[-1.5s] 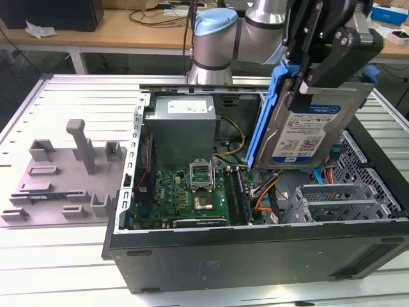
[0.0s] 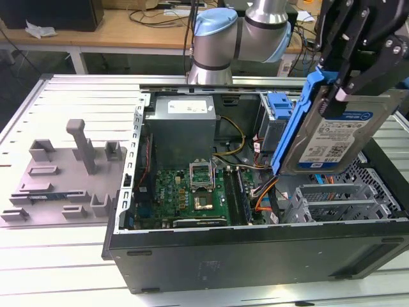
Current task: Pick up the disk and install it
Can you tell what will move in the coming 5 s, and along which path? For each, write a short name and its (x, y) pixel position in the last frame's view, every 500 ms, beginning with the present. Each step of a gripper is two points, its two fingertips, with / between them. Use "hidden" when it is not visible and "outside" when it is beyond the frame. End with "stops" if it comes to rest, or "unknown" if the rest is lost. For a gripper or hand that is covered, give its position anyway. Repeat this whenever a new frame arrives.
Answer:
hard disk in blue caddy: (338, 124) (346, 126) (353, 128) (354, 129) (355, 130) (355, 131) (358, 133) (361, 135) (364, 137) (369, 138) (370, 140)
gripper: (313, 96)/(322, 111) (331, 100)/(341, 115) (337, 101)/(347, 116) (339, 101)/(350, 115) (341, 103)/(352, 119) (342, 105)/(352, 121) (345, 107)/(356, 123) (347, 109)/(358, 126) (351, 111)/(362, 128) (357, 112)/(368, 129) (357, 114)/(369, 130)

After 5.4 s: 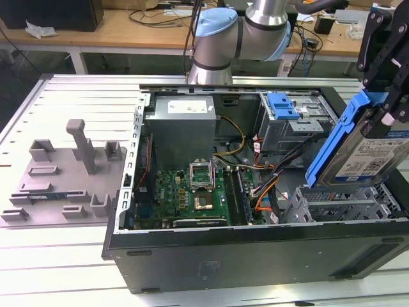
hard disk in blue caddy: (371, 141) (369, 144) (368, 147) (366, 149) (365, 152) (363, 155) (361, 159) (358, 164) (355, 169) (351, 176) (338, 193)
gripper: (359, 115)/(370, 132) (357, 118)/(368, 135) (355, 122)/(366, 138) (354, 124)/(364, 141) (353, 127)/(363, 144) (351, 131)/(361, 147) (348, 135)/(358, 152) (345, 141)/(354, 157) (341, 147)/(350, 163) (337, 153)/(345, 170) (333, 159)/(341, 175)

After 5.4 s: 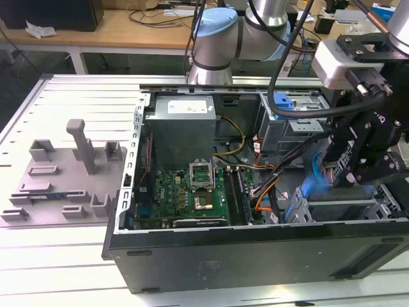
hard disk in blue caddy: (326, 208) (322, 214) stops
gripper: (330, 162)/(338, 180) (328, 159)/(340, 183) (328, 159)/(340, 183) (328, 159)/(340, 183) (328, 159)/(340, 183) (328, 159)/(340, 182) (322, 151)/(335, 170) (316, 139)/(328, 156) (318, 142)/(331, 158) (321, 146)/(334, 161) (320, 148)/(331, 163)

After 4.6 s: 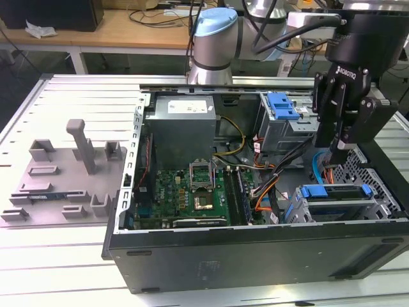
gripper: (321, 146)/(334, 161) (320, 149)/(332, 164) (323, 153)/(337, 165) (318, 144)/(330, 155) (319, 139)/(328, 146) (326, 132)/(333, 137) (331, 133)/(338, 137) (333, 136)/(340, 141) (334, 138)/(341, 143) (333, 140)/(339, 145) (334, 143)/(340, 147)

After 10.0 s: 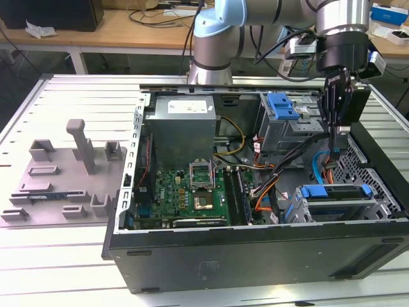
gripper: (335, 148)/(339, 148) (337, 149)/(338, 149) (337, 150)/(339, 150) (338, 151)/(340, 152) (340, 152)/(342, 153) (342, 154)/(343, 155) (344, 160)/(346, 161) (345, 164)/(347, 165) stops

